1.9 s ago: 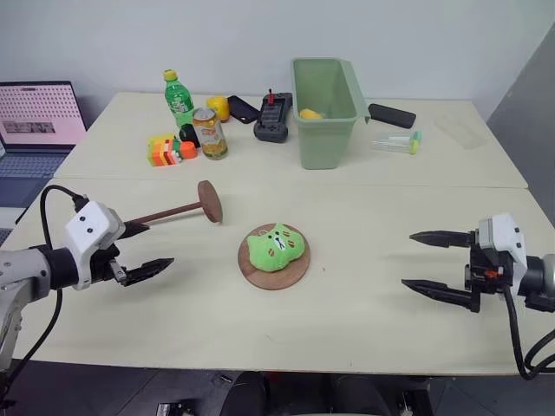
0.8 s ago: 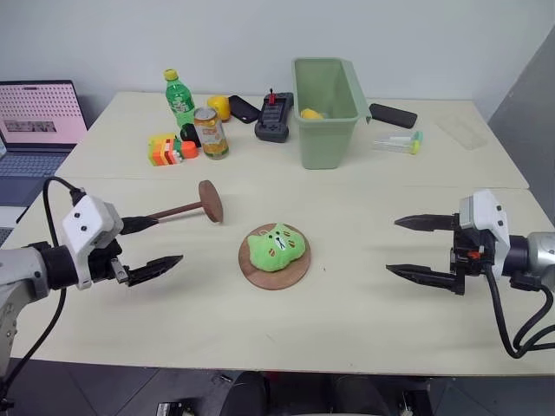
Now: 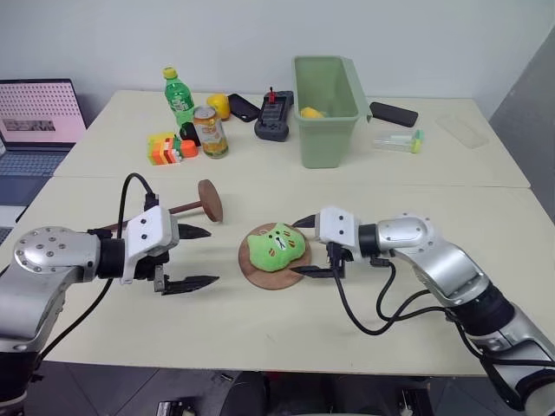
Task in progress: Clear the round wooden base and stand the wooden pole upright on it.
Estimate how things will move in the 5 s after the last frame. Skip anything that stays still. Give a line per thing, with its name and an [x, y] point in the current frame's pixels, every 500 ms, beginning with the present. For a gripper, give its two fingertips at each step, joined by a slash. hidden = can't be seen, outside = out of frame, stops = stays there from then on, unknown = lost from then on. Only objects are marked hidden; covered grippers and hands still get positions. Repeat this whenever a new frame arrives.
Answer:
green plush toy: [276, 248] [273, 246] [315, 224] [429, 225] [436, 226] [436, 228] stops
wooden pole with disc top: [179, 210] [179, 210] [179, 210] [179, 210] [179, 210] [179, 210] [179, 210] [178, 210] [176, 211] [175, 211] [205, 169]
left gripper: [212, 234]/[219, 277] [218, 234]/[226, 277] [247, 219]/[255, 262] [322, 198]/[331, 241] [328, 197]/[335, 238] [264, 191]/[273, 230] [201, 186]/[211, 221] [174, 190]/[182, 219] [168, 204]/[172, 221] [162, 216]/[165, 224] [209, 189]/[213, 195]
right gripper: [291, 225]/[290, 269] [279, 232]/[281, 260] [320, 219]/[321, 232] [436, 222]/[432, 233] [442, 212]/[420, 232] [385, 208]/[366, 237] [327, 203]/[311, 242] [303, 205]/[289, 250] [302, 208]/[291, 256] [302, 211]/[292, 260] [317, 219]/[305, 266]

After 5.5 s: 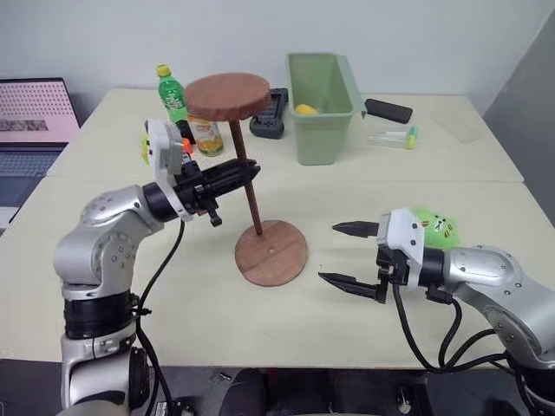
wooden pole with disc top: [235, 127] [254, 147] [262, 157] [266, 159] [269, 160] [271, 162] [264, 164] [257, 170] [259, 179] [263, 183] [264, 185]
left gripper: [257, 161]/[261, 167] [271, 178]/[275, 185] [276, 186]/[281, 192] [279, 186]/[283, 192] [282, 185]/[286, 192] [284, 187]/[288, 194] [280, 188]/[284, 195] [275, 193]/[279, 200] [275, 199]/[280, 207] [264, 206]/[269, 218] [233, 220]/[240, 240]
right gripper: [331, 227]/[317, 273] [325, 234]/[313, 278] [326, 235]/[313, 280] [326, 236]/[314, 281] [325, 237]/[313, 282] [325, 237]/[313, 282] [325, 237]/[312, 282] [325, 236]/[312, 281] [326, 236]/[311, 279] [328, 235]/[314, 278] [335, 231]/[321, 273]

